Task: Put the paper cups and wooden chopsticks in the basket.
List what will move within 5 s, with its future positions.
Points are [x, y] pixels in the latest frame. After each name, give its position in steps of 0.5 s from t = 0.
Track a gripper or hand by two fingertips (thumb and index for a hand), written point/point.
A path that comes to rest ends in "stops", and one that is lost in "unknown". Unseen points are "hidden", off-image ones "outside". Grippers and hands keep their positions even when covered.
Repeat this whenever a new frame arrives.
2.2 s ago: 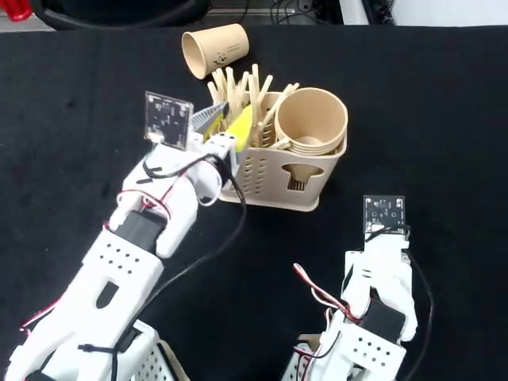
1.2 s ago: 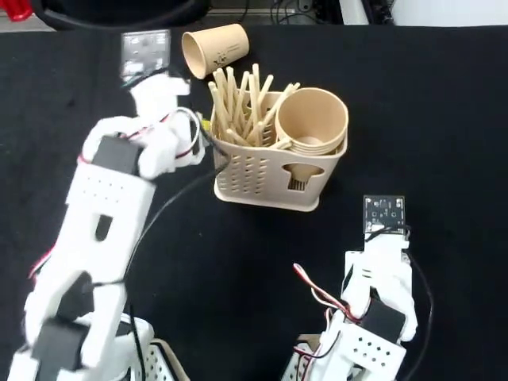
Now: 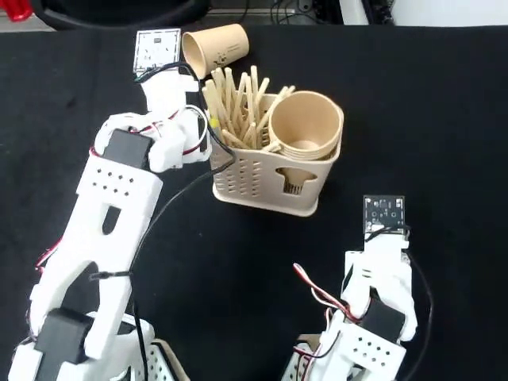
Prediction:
beige plastic basket: [275, 155] [249, 153] [166, 152] [124, 176] stops
stack of brown paper cups: [304, 135] [276, 132] [198, 121] [148, 131] [149, 138] [149, 146] [150, 152] stops
bundle of wooden chopsticks: [242, 121] [216, 120] [133, 120] [87, 140] [86, 147] [86, 153] [85, 159] stops
left gripper: [208, 127]/[217, 127] [183, 127]/[191, 127] [95, 124]/[104, 124] [46, 148]/[57, 146] [30, 157]/[54, 152] [13, 167]/[52, 157] [0, 180]/[52, 166] [0, 201]/[63, 183] [0, 203]/[69, 187] [0, 202]/[71, 187] [0, 198]/[74, 189]
right gripper: [367, 248]/[378, 248] [367, 248]/[378, 248] [367, 248]/[378, 248] [361, 241]/[374, 241] [332, 210]/[354, 205] [303, 180]/[334, 170] [274, 146]/[312, 134] [245, 110]/[282, 102] [244, 94]/[275, 88] [303, 56]/[334, 58] [298, 0]/[321, 0]

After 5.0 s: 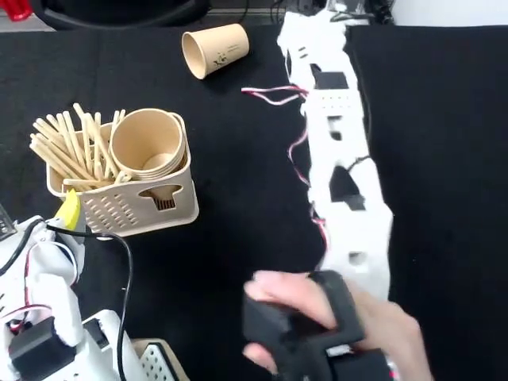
left gripper: [0, 198]/[74, 189] [0, 197]/[75, 190] [0, 196]/[73, 189] [0, 195]/[70, 184] [0, 125]/[54, 110] [111, 0]/[169, 2] [113, 0]/[170, 1] [114, 0]/[170, 0] [115, 0]/[171, 0] outside outside
right gripper: [298, 0]/[321, 0] [286, 1]/[308, 4] [308, 4]/[329, 8] [345, 8]/[367, 10] [349, 20]/[377, 20] [413, 57]/[444, 60] [391, 83]/[423, 84] [369, 110]/[402, 108] [323, 131]/[356, 127] [241, 147]/[274, 136] [177, 158]/[208, 142]
hand on the right: [246, 349]/[252, 284] [222, 343]/[228, 288] [261, 360]/[268, 301] [345, 379]/[349, 332] outside outside outside outside outside outside outside

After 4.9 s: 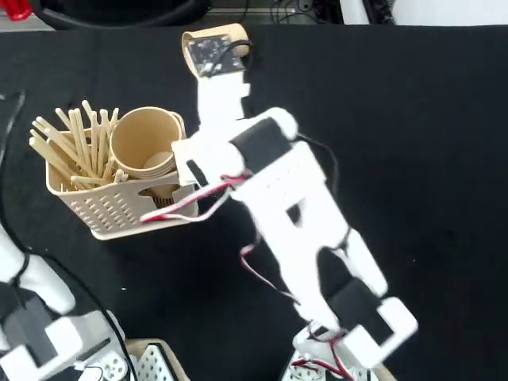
beige plastic basket: [124, 175] [128, 174] [131, 173] [146, 166] [225, 158] [309, 173] [357, 184] [367, 186] [361, 181] stops
stack of brown paper cups: [149, 151] [154, 150] [158, 150] [175, 145] [258, 140] [346, 159] [395, 171] [405, 172] stops
bundle of wooden chopsticks: [85, 157] [88, 155] [91, 154] [106, 146] [188, 134] [274, 146] [323, 153] [336, 152] [340, 148] stops
left gripper: outside outside outside [0, 123]/[8, 113] [28, 97]/[57, 92] [92, 69]/[132, 71] [148, 52]/[185, 61] [167, 33]/[202, 37] [178, 31]/[206, 27] [193, 55]/[218, 51] [196, 62]/[217, 65]
right gripper: [176, 159]/[208, 143] [180, 153]/[206, 140] [184, 146]/[205, 137] [201, 137]/[215, 132] [287, 137]/[298, 136] [375, 162]/[385, 164] [420, 174]/[429, 177] [427, 175]/[437, 179] [422, 176]/[432, 180] stops
hand on the left: outside outside outside outside outside outside [147, 379]/[103, 346] [187, 370]/[113, 317] [217, 346]/[155, 298] [238, 349]/[184, 305] [237, 346]/[198, 321]

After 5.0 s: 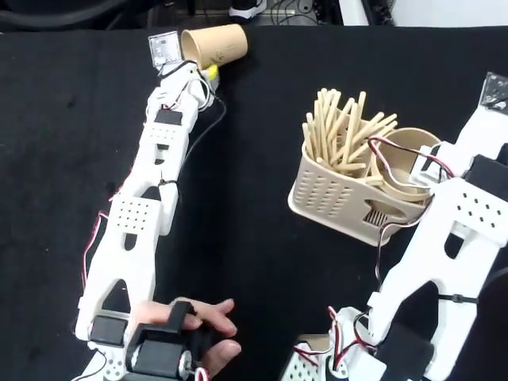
brown paper cup: [213, 48] [215, 49] [216, 50] [207, 49] [181, 45] [173, 49] [177, 50] stops
left gripper: [196, 62]/[217, 65] [194, 54]/[218, 57] [192, 46]/[219, 49] [189, 45]/[216, 48] [185, 54]/[208, 58] [159, 62]/[176, 67] [151, 57]/[168, 61] [146, 56]/[167, 61] [143, 58]/[167, 64] [149, 58]/[172, 65] [151, 49]/[173, 58]
hand on the left: [237, 346]/[198, 321] [243, 351]/[195, 316] [248, 356]/[192, 311] [246, 357]/[191, 312] [235, 354]/[194, 322] [142, 375]/[102, 352] [132, 379]/[87, 333] [121, 379]/[89, 324] [110, 374]/[90, 317] [125, 346]/[100, 302] [140, 330]/[130, 301]

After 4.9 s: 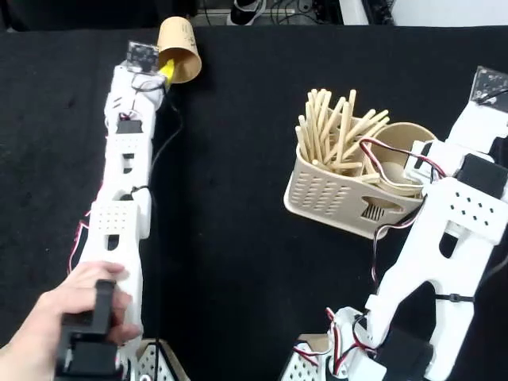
beige plastic basket: [355, 175] [355, 175] [355, 175] [355, 175] [340, 171] [273, 175] [217, 182] [210, 180] [203, 178] [198, 176] [198, 176]
brown paper cup: [178, 50] [178, 49] [173, 48] [166, 47] [157, 38] [117, 23] [90, 34] [114, 78] [137, 123] [163, 149] [194, 149]
stack of brown paper cups: [398, 167] [398, 167] [398, 167] [398, 167] [381, 163] [311, 163] [253, 166] [244, 163] [235, 160] [229, 158] [229, 158]
bundle of wooden chopsticks: [333, 145] [333, 145] [333, 145] [333, 145] [315, 141] [238, 154] [177, 169] [171, 163] [165, 157] [161, 154] [161, 154]
left gripper: [151, 49]/[173, 59] [154, 46]/[172, 55] [152, 45]/[167, 53] [148, 46]/[158, 51] [139, 40]/[147, 43] [86, 20]/[94, 24] [46, 24]/[55, 29] [66, 69]/[75, 72] [85, 113]/[95, 115] [112, 140]/[122, 142] [151, 141]/[161, 142]
right gripper: [416, 175]/[425, 179] [416, 175]/[425, 179] [416, 175]/[425, 179] [415, 175]/[425, 179] [400, 170]/[409, 173] [334, 164]/[344, 165] [292, 162]/[305, 161] [312, 158]/[330, 158] [331, 155]/[356, 155] [346, 165]/[373, 166] [355, 195]/[376, 198]
hand on the left: [138, 330]/[129, 300] [148, 327]/[132, 304] [131, 339]/[113, 314] [96, 360]/[80, 329] [75, 373]/[60, 337] outside outside outside outside outside outside

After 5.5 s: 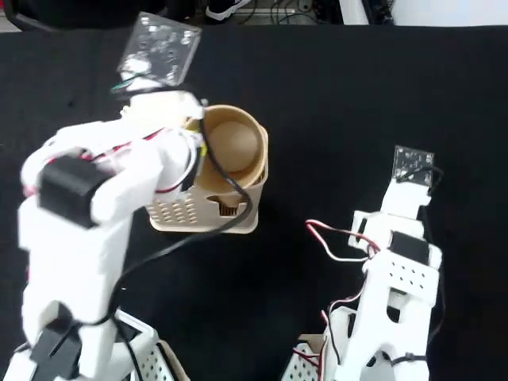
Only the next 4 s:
left gripper: [190, 141]/[199, 143] [189, 115]/[231, 123] [114, 147]/[174, 160] [63, 192]/[103, 192] [50, 223]/[71, 215] [81, 234]/[97, 232] [96, 239]/[108, 239] stops
right gripper: [364, 226]/[379, 230] [363, 227]/[379, 231] [364, 223]/[379, 227] [343, 228]/[360, 229] [326, 235]/[343, 235] [321, 243]/[335, 242] [310, 249]/[322, 246] stops

